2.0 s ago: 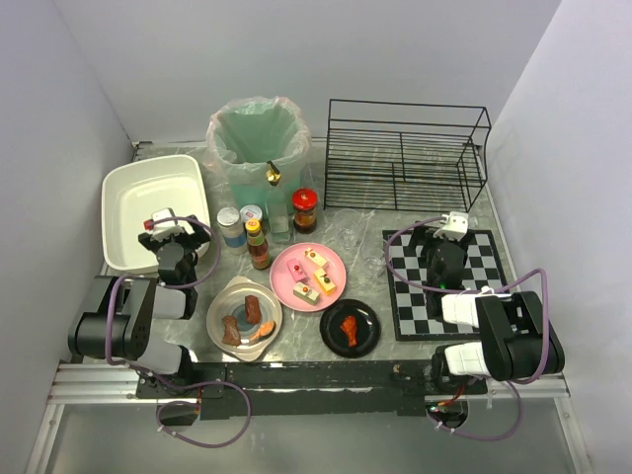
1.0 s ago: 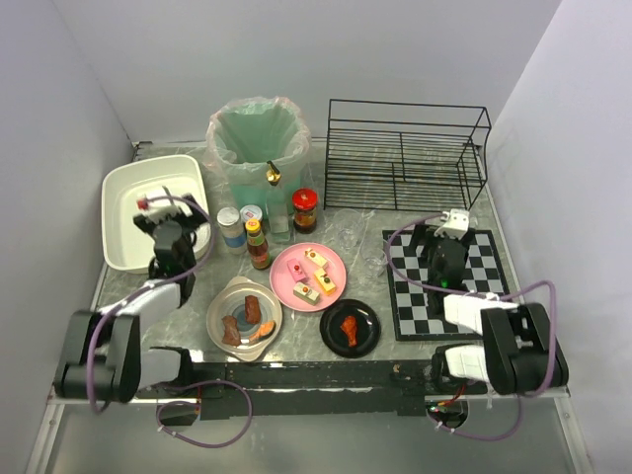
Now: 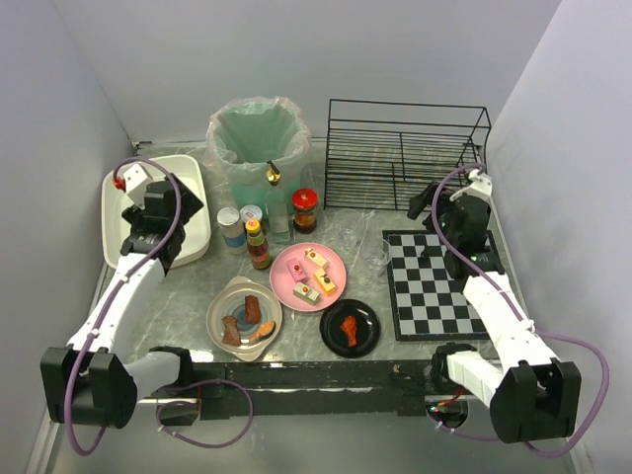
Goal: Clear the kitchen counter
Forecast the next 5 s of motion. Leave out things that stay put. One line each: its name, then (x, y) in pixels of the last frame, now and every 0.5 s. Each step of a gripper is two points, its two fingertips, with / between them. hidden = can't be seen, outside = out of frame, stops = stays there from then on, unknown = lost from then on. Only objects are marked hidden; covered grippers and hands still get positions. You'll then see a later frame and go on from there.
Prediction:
clear glass cup: (373, 259) (373, 259) (373, 259) (373, 259) (373, 259) (373, 259) (373, 259) (373, 259) (374, 252) (376, 243) (365, 223)
robot's left gripper: (160, 220)/(187, 197) (167, 226)/(196, 204) (176, 228)/(205, 209) (180, 235)/(209, 217) (188, 236)/(217, 222) (192, 234)/(221, 221) (193, 234)/(222, 221) (194, 234)/(223, 221) (194, 234)/(223, 221) (186, 218)/(216, 206) (201, 172)/(222, 165)
robot's right gripper: (412, 200)/(440, 211) (393, 223)/(421, 232) (377, 255)/(404, 260) (368, 268)/(395, 272) (372, 268)/(400, 275) (375, 256)/(405, 262) (381, 253)/(406, 258) (380, 258)/(398, 262) (385, 260)/(391, 261) (395, 251)/(396, 251) (372, 205)/(373, 205)

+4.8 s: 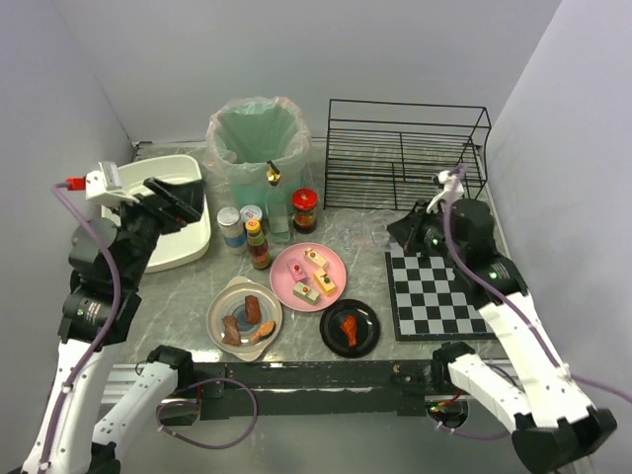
clear glass cup: (372, 235) (358, 211) (344, 187) (337, 175) (336, 176) (336, 178) (336, 180) (332, 182) (258, 175) (173, 164) hidden
robot's left gripper: (174, 189)/(204, 179) (224, 161)/(232, 154) (276, 162)/(277, 156) (305, 166)/(309, 160) (313, 170)/(313, 167) (321, 178)/(321, 174) (325, 179)/(326, 176) (329, 180)/(328, 178) (240, 164)/(254, 156) (147, 194)/(170, 173) (156, 230)/(176, 212)
robot's right gripper: (388, 226)/(389, 226) (357, 183)/(357, 182) (345, 167)/(346, 167) (347, 164)/(347, 164) (344, 167)/(344, 167) (344, 169)/(344, 169) (344, 171)/(344, 171) (344, 172)/(344, 170) (386, 156)/(390, 158) (381, 182)/(387, 184) (378, 197)/(385, 198)

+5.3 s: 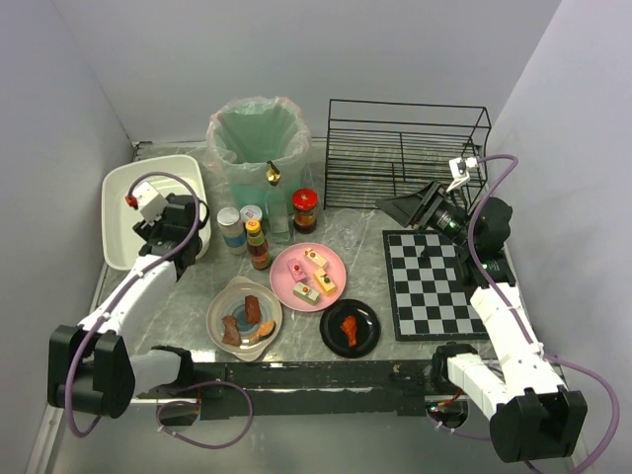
clear glass cup: (350, 235) (350, 235) (350, 235) (350, 235) (350, 235) (350, 235) (350, 235) (350, 235) (350, 235) (344, 213) (337, 183)
robot's left gripper: (161, 234)/(180, 217) (169, 241)/(188, 226) (169, 241)/(187, 226) (168, 239)/(190, 222) (164, 240)/(190, 220) (147, 216)/(174, 190) (146, 209)/(175, 184) (148, 208)/(177, 184) (147, 207)/(175, 182) (150, 187)/(178, 165) (208, 167)/(210, 157)
robot's right gripper: (377, 200)/(384, 202) (377, 203)/(383, 205) (376, 204)/(383, 206) (376, 206)/(383, 208) (375, 207)/(384, 210) (351, 214)/(367, 219) (355, 213)/(372, 218) (355, 217)/(368, 220) (358, 224)/(363, 225) (378, 210)/(378, 210) (360, 173)/(360, 173)

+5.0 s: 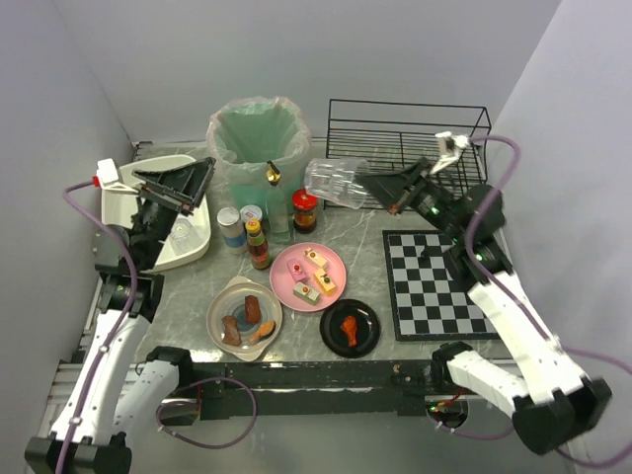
clear glass cup: (337, 182) (319, 184) (319, 185) (319, 186) (319, 187) (320, 187) hidden hidden hidden hidden hidden
robot's left gripper: (212, 167)/(212, 158) (268, 175)/(259, 170) (297, 183)/(292, 175) (309, 182)/(302, 174) (313, 185)/(305, 179) (314, 184)/(306, 179) (268, 177)/(274, 171) (141, 189)/(158, 166) (109, 227)/(123, 203) (119, 247)/(133, 224) (130, 246)/(145, 225)
robot's right gripper: (357, 174)/(357, 174) (336, 178)/(336, 178) (337, 179)/(337, 179) (336, 180)/(336, 180) (336, 180)/(336, 180) (336, 179)/(337, 178) (359, 176)/(374, 176) (370, 179)/(387, 183) (365, 192)/(380, 196) (359, 199)/(373, 203) (357, 200)/(371, 204)

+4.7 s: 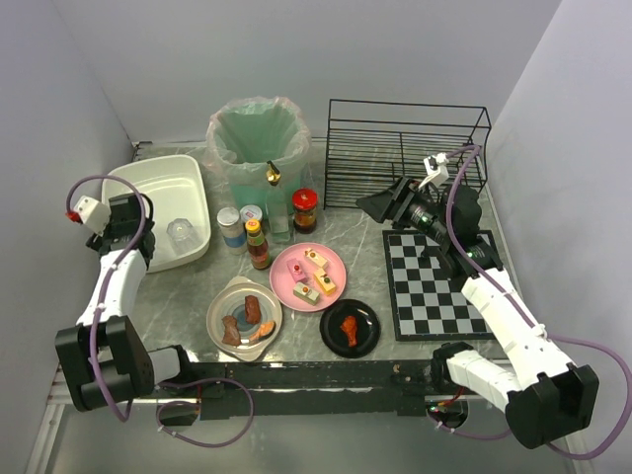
robot's left gripper: (121, 249)/(135, 227) (132, 249)/(147, 229) (132, 253)/(148, 233) (130, 257)/(150, 230) (115, 227)/(136, 196) (152, 203)/(176, 180) (168, 207)/(192, 188) (172, 208)/(196, 190) stops
robot's right gripper: (358, 200)/(372, 204) (357, 201)/(371, 204) (356, 201)/(370, 205) (357, 202)/(371, 206) (360, 205)/(376, 209) (349, 224)/(369, 225) (338, 231)/(358, 231) (338, 249)/(358, 250) (337, 263)/(355, 265) (335, 269)/(346, 270) (335, 268)/(341, 269)

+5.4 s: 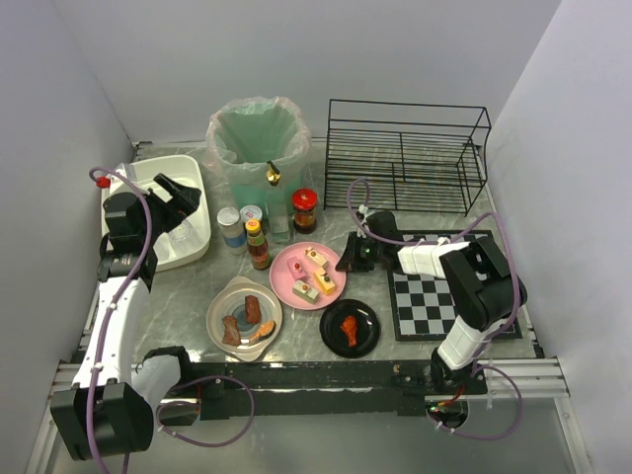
pink plate: (308, 276) (313, 272) (327, 257) (347, 222) (359, 176) (357, 120) (343, 105) (325, 98) (306, 94) (286, 101) (278, 102)
pink cake slice: (296, 268) (302, 263) (315, 247) (336, 212) (349, 166) (348, 111) (336, 94) (319, 86) (301, 82) (282, 89) (274, 90)
cream cake slice: (317, 258) (323, 255) (337, 239) (360, 205) (375, 159) (374, 105) (362, 93) (346, 89) (328, 88) (309, 96) (299, 95)
yellow cake slice: (325, 281) (329, 279) (343, 264) (364, 231) (376, 188) (373, 133) (357, 120) (336, 114) (314, 111) (293, 119) (283, 118)
green cake slice: (305, 291) (309, 288) (322, 273) (340, 239) (351, 193) (347, 137) (331, 119) (311, 110) (290, 105) (269, 112) (261, 114)
robot's right gripper: (337, 268)/(339, 268) (344, 269)/(344, 269) (356, 252)/(356, 252) (383, 219)/(383, 220) (397, 176)/(397, 176) (394, 124)/(394, 124) (384, 114)/(384, 114) (357, 117)/(358, 118) (340, 114)/(340, 114) (318, 124)/(318, 124) (307, 117)/(307, 117)

